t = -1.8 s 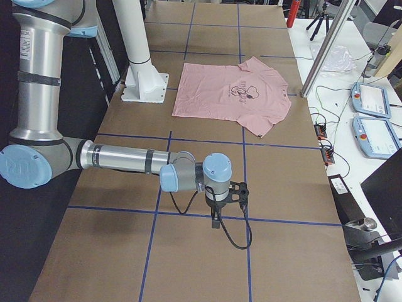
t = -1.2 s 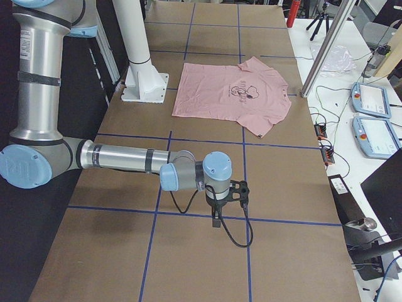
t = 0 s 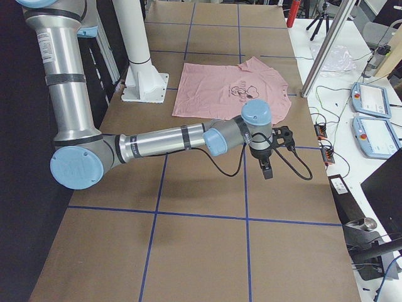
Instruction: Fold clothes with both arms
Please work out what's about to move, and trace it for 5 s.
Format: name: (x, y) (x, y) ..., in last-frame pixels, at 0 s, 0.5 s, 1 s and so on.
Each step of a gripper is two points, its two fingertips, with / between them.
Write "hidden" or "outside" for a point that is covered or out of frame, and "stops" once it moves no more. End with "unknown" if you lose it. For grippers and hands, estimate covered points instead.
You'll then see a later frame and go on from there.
robot's left gripper: outside outside (253, 3)/(247, 7) stops
robot's right gripper: (261, 157)/(267, 176) (272, 128)/(277, 145) (271, 118)/(274, 133) (266, 122)/(267, 131) (262, 130)/(263, 138) (262, 132)/(262, 140) (260, 132)/(261, 139) (260, 134)/(260, 139) (262, 130)/(262, 131) (264, 112)/(264, 112) (259, 102)/(259, 102)

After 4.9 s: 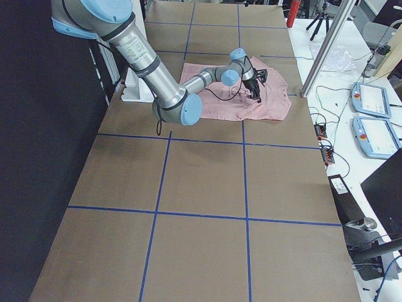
robot's left gripper: (252, 4)/(246, 8) (252, 4)/(246, 9) (253, 14)/(249, 19) (257, 34)/(256, 38) (257, 49)/(257, 53) (254, 55)/(255, 58) (254, 57)/(254, 59) (253, 58)/(253, 60) (253, 59)/(253, 59) (255, 58)/(255, 58) (258, 60)/(258, 60)
robot's right gripper: (260, 102)/(260, 103) (260, 97)/(259, 102) (267, 96)/(268, 107) (272, 118)/(279, 132) (270, 129)/(278, 145) stops

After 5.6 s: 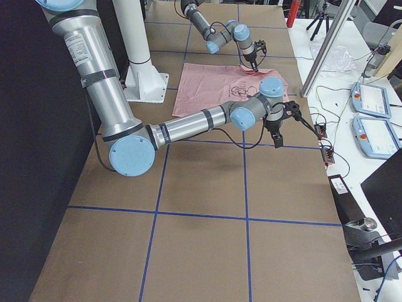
robot's left gripper: (256, 72)/(256, 72) (256, 70)/(257, 75) (245, 58)/(245, 66) (224, 55)/(221, 60) (206, 59)/(204, 64) (192, 64)/(192, 67) (189, 63)/(189, 67) (188, 63)/(188, 66) (186, 64)/(186, 67) stops
robot's right gripper: (270, 131)/(277, 146) (270, 128)/(276, 143) (254, 108)/(256, 123) (216, 99)/(216, 113) (192, 99)/(190, 111) (181, 98)/(179, 110) (179, 98)/(177, 109) stops

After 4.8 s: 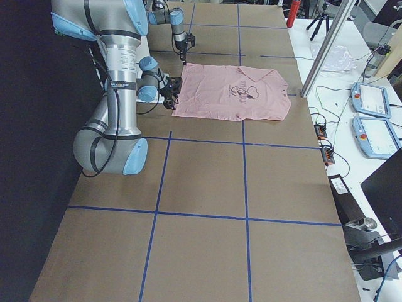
pink T-shirt: (234, 93) (234, 93) (234, 93) (234, 93) (234, 93) (228, 90) (221, 88) (217, 87) (226, 88) (229, 89) (232, 89)
robot's left gripper: (185, 66)/(185, 66) (185, 65)/(185, 65) (185, 65)/(185, 66) (185, 65)/(185, 66) (185, 65)/(185, 66) (184, 63)/(184, 64) (175, 40)/(175, 40) (185, 32)/(185, 32) (217, 38)/(217, 38) (237, 47)/(237, 47) (247, 56)/(247, 56)
robot's right gripper: (177, 99)/(175, 110) (175, 106)/(172, 114) (173, 112)/(171, 117) (173, 114)/(171, 118) (173, 116)/(173, 116) (176, 110)/(176, 110) (168, 86)/(168, 86) (174, 75)/(174, 75) (209, 77)/(209, 77) (239, 94)/(239, 94) (254, 105)/(254, 105)

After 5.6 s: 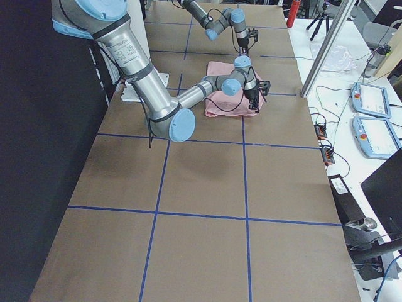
pink T-shirt: (234, 90) (235, 90) (235, 90) (235, 90) (235, 90) (235, 90) (235, 90) (235, 90) (237, 86) (238, 82) (240, 77)
robot's left gripper: (247, 61)/(247, 61) (248, 62)/(248, 62) (248, 61)/(247, 62) (245, 52)/(243, 59) (232, 47)/(230, 53) (219, 58)/(218, 62) (215, 62)/(214, 66) (212, 64)/(212, 68) (211, 67)/(211, 67) (218, 61)/(218, 61) (247, 51)/(247, 51)
robot's right gripper: (257, 113)/(257, 113) (258, 115)/(258, 115) (258, 115)/(258, 115) (257, 107)/(256, 114) (251, 104)/(251, 115) stops

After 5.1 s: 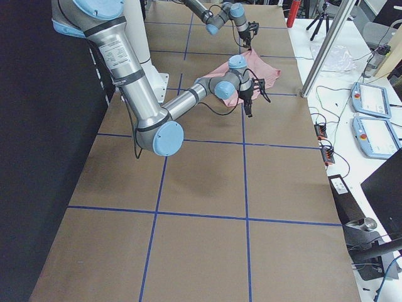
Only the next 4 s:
pink T-shirt: (241, 77) (248, 73) stops
robot's left gripper: (250, 51)/(250, 51) (270, 48)/(270, 49) (270, 43)/(268, 49) (268, 40)/(265, 47) stops
robot's right gripper: (250, 105)/(250, 117) (252, 105)/(251, 116) (254, 96)/(252, 108) (256, 85)/(254, 92) (252, 84)/(250, 89) (251, 87)/(250, 92) (250, 90)/(249, 94) (249, 91)/(249, 92) (246, 90)/(246, 90)

